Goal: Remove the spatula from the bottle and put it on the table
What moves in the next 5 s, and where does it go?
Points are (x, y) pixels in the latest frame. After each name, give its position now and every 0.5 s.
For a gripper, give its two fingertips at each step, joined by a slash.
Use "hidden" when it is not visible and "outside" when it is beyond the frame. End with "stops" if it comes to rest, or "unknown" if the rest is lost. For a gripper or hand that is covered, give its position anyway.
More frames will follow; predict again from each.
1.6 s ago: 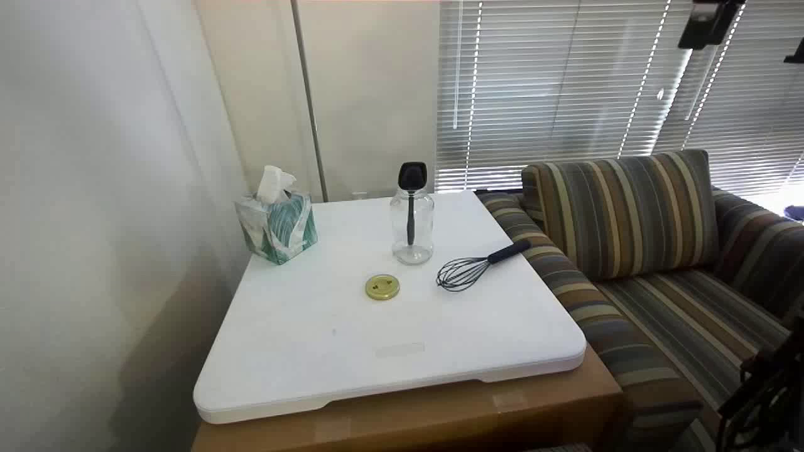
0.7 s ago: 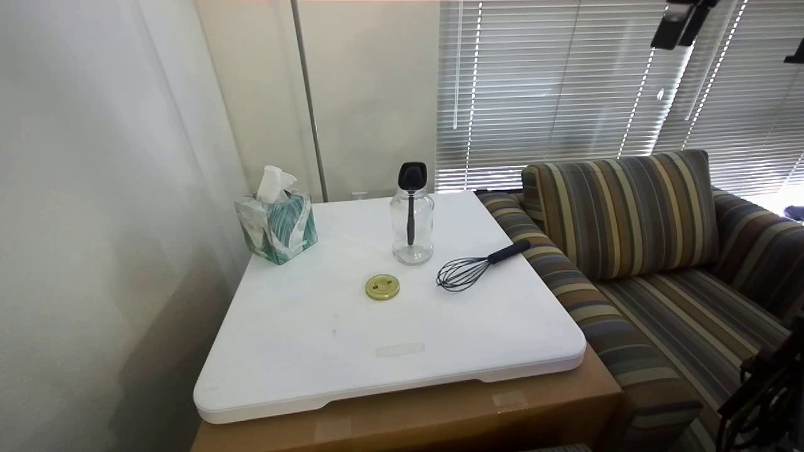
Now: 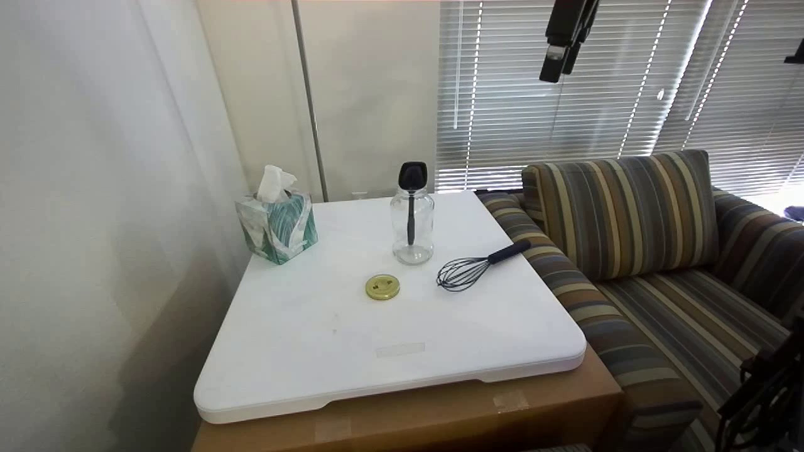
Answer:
gripper: (563, 72)/(550, 79) (562, 67)/(554, 75) (499, 99)/(507, 114) (448, 106)/(461, 128) (414, 108)/(425, 131) (404, 114)/(416, 135) (407, 142)/(419, 162) (410, 156)/(422, 175) (417, 167)/(423, 176) (417, 159)/(419, 162) (412, 159)/(412, 160)

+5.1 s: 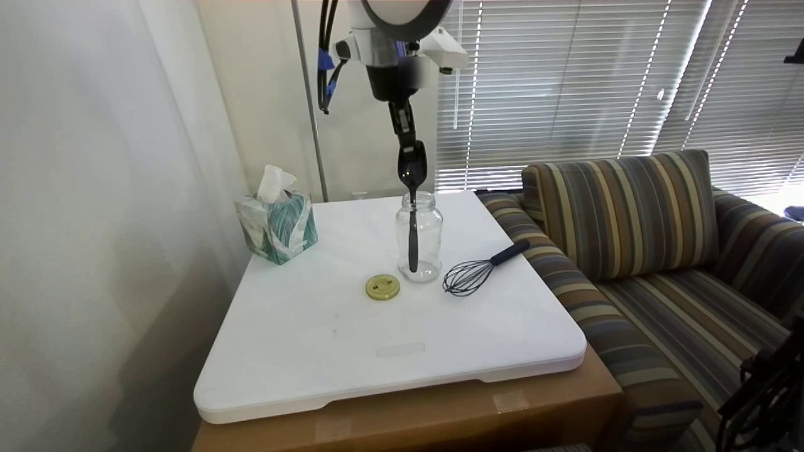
black spatula: (412, 203) (408, 166) (405, 129) (404, 94) (435, 61) (497, 71) (521, 117) (521, 172) (489, 231) (451, 235) (413, 238)
clear glass jar: (420, 237) (412, 231) (404, 224) (398, 220) stops
gripper: (410, 158)/(411, 160) (404, 136)/(405, 138) (398, 88)/(398, 90) (405, 46)/(405, 48) (428, 11)/(429, 14) (494, 16)/(495, 19) (528, 58)/(529, 60) (520, 122)/(521, 122) (502, 175)/(502, 175) (472, 193)/(471, 193) (437, 196)/(436, 197)

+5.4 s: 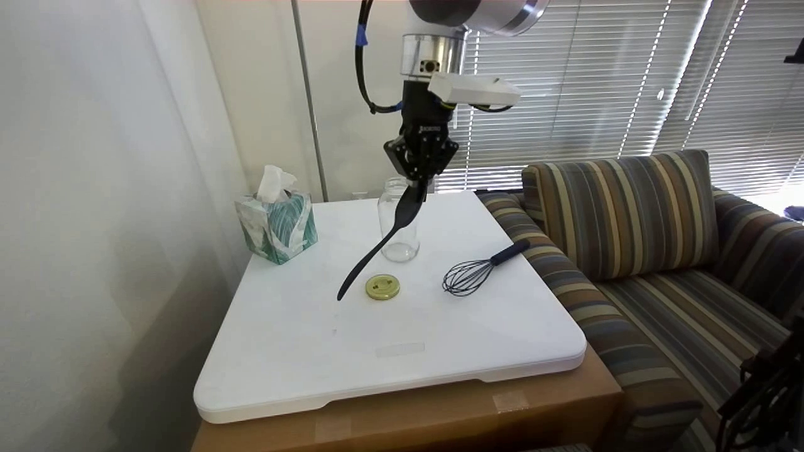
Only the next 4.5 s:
black spatula: (383, 241) (366, 261) (351, 278) (344, 285) (337, 302) (327, 317) (301, 329) stops
gripper: (420, 200)/(417, 201) (400, 215)/(397, 216) (387, 236)/(384, 236) (384, 244)/(380, 245) (386, 248)/(383, 248) (396, 251)/(378, 252) (396, 251)/(379, 252) (414, 186)/(384, 194) (442, 102)/(429, 106) (450, 91)/(440, 93)

